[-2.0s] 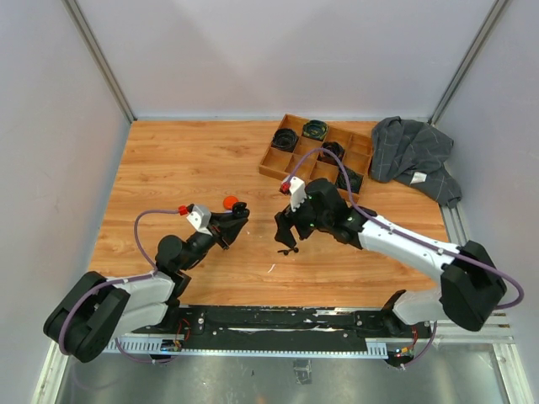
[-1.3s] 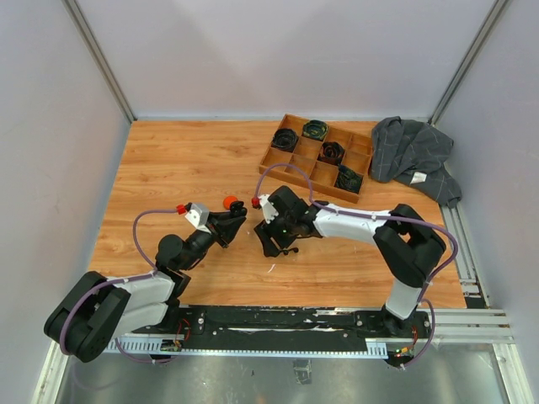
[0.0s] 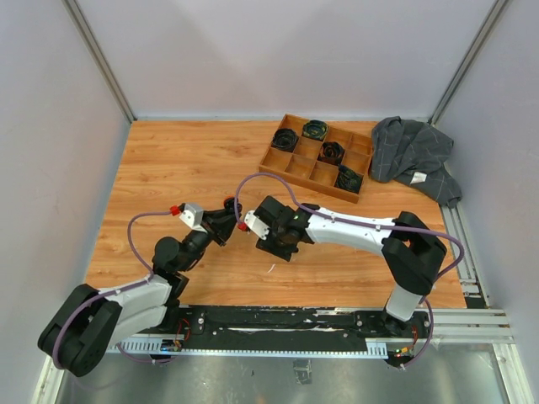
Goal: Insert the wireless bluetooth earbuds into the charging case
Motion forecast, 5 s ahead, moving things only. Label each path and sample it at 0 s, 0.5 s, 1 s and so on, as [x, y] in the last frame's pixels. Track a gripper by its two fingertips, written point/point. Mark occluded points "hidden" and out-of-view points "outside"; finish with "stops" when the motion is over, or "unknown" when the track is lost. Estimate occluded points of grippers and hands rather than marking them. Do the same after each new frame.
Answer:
black charging case: [232, 205] [222, 200] [221, 200] [221, 200] [224, 201] [226, 201] [231, 204] [241, 211] [248, 219] stops
robot's left gripper: [235, 209]/[240, 212] [225, 203]/[230, 205] [225, 204]/[230, 206] [224, 204]/[230, 206] [226, 205]/[231, 207] [229, 205]/[234, 208] [233, 204]/[238, 208] [246, 216]/[250, 221] [251, 222]/[254, 228] stops
robot's right gripper: [281, 256]/[285, 244] [281, 254]/[282, 245] [284, 257]/[284, 247] [284, 256]/[284, 248] [286, 256]/[286, 251] [282, 251]/[283, 247] [276, 233]/[279, 229] [270, 213]/[273, 210] [257, 214]/[260, 212] [252, 212]/[255, 211] [247, 215]/[250, 214]

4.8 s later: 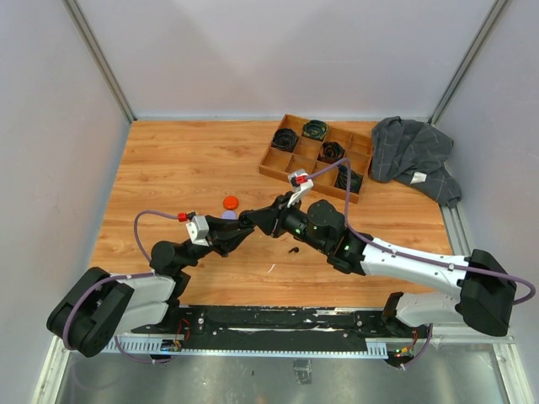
black charging case: [247, 218] [244, 215] [243, 214] [243, 213] [240, 211] stops
robot's left gripper: [250, 221]/[253, 228] [248, 218]/[251, 225] [247, 217]/[250, 223] [246, 215]/[249, 222] [242, 211]/[246, 216] stops
robot's right gripper: [249, 214]/[252, 212] [245, 216]/[247, 215] [242, 215]/[249, 212] [253, 215]/[267, 208] [281, 229]/[298, 222] [289, 246]/[305, 238] [287, 249]/[302, 241] [294, 253]/[308, 245] [286, 248]/[301, 241] [288, 251]/[301, 248] [289, 248]/[299, 246]

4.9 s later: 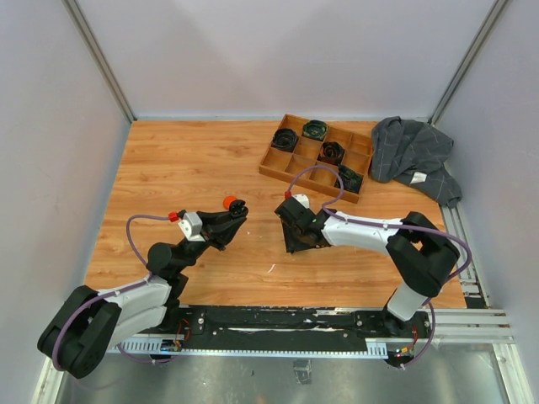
black charging case: [237, 208] [237, 208] [237, 208] [237, 208] [238, 208] [241, 212] [247, 218] [247, 219] [247, 219] [245, 217] [243, 215]
black earbud: [238, 210] [238, 210] [238, 210] [238, 210] [238, 210] [242, 215] [247, 221] hidden hidden hidden [243, 216]
robot's left gripper: [241, 211]/[245, 216] [241, 211]/[245, 216] [241, 211]/[245, 216] [241, 211]/[245, 216] [241, 211]/[245, 216] [244, 213]/[247, 219] [250, 221]/[253, 228] [251, 223]/[254, 229] [251, 222]/[254, 229] [249, 220]/[252, 226] [247, 218]/[251, 224]
robot's right gripper: [289, 247]/[300, 246] [282, 249]/[291, 247] [286, 254]/[295, 251] [282, 252]/[289, 250] [285, 252]/[289, 250] [278, 225]/[281, 223] [259, 215]/[262, 212] [245, 215]/[248, 213] stops

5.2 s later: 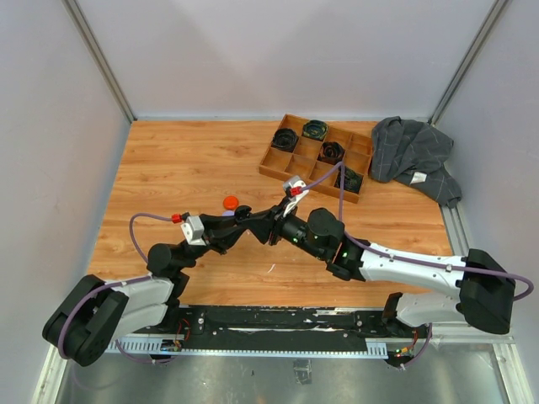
black charging case: [243, 214] [243, 214] [247, 218] [250, 223] stops
black earbud: [243, 216] [243, 216] [246, 221] [249, 226] [249, 226] [249, 226] [249, 226] [249, 226] hidden hidden hidden
black earbud: hidden [246, 218] [249, 223] [252, 227] [252, 227] [252, 227] [252, 227] [252, 227] hidden hidden hidden
robot's left gripper: [246, 216]/[250, 222] [246, 216]/[250, 222] [250, 221]/[253, 227] [253, 226]/[255, 233] [253, 227]/[255, 233] [253, 227]/[256, 234] [253, 227]/[256, 234] [253, 227]/[256, 234] [253, 228]/[256, 234] [254, 228]/[256, 235] [255, 232]/[257, 238]
robot's right gripper: [243, 220]/[250, 215] [245, 230]/[254, 221] [250, 244]/[262, 218] [251, 256]/[258, 227] [249, 262]/[254, 235] [244, 263]/[247, 235] [251, 255]/[257, 226] [249, 258]/[255, 231] [247, 259]/[252, 232] [243, 257]/[248, 229] [259, 245]/[261, 213]

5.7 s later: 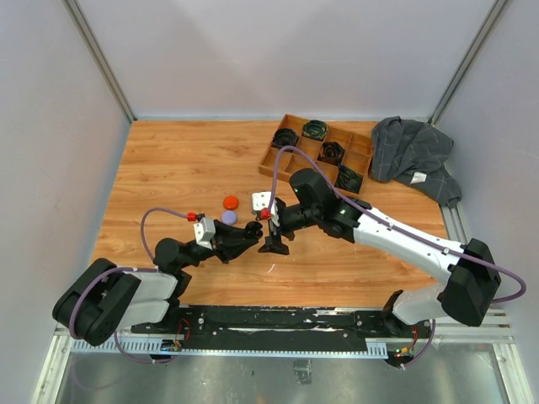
black charging case: [253, 229] [252, 223] [250, 217] [248, 211] [235, 226] [227, 234] [226, 231] stops
robot's left gripper: [256, 233]/[258, 239] [256, 232]/[258, 238] [252, 224]/[255, 230] [249, 213]/[253, 216] [234, 228]/[239, 227] [224, 241]/[229, 238] [223, 230]/[232, 223] [211, 233]/[228, 220] [190, 213]/[211, 202] [167, 208]/[192, 205] [168, 215]/[194, 211]
robot's right gripper: [258, 250]/[256, 221] [259, 250]/[255, 222] [263, 249]/[260, 220] [276, 239]/[287, 209] [295, 235]/[316, 212] [309, 227]/[336, 210] [315, 224]/[343, 209] [320, 222]/[349, 209] [338, 214]/[371, 206] [354, 218]/[389, 214] [359, 222]/[394, 220]

